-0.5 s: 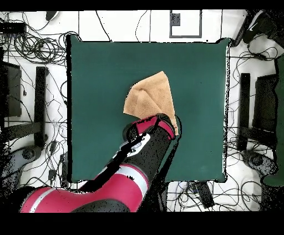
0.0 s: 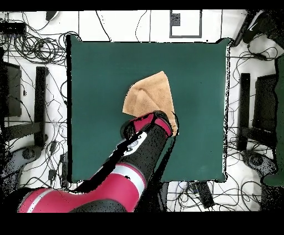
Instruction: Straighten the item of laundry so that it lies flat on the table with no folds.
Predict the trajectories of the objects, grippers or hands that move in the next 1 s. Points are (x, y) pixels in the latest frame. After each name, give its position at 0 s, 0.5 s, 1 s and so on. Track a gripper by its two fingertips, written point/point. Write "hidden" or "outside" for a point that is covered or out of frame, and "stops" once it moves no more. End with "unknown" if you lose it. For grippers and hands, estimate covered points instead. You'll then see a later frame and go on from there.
gripper: (168, 126)/(168, 126) (162, 125)/(162, 125) (157, 126)/(157, 126)

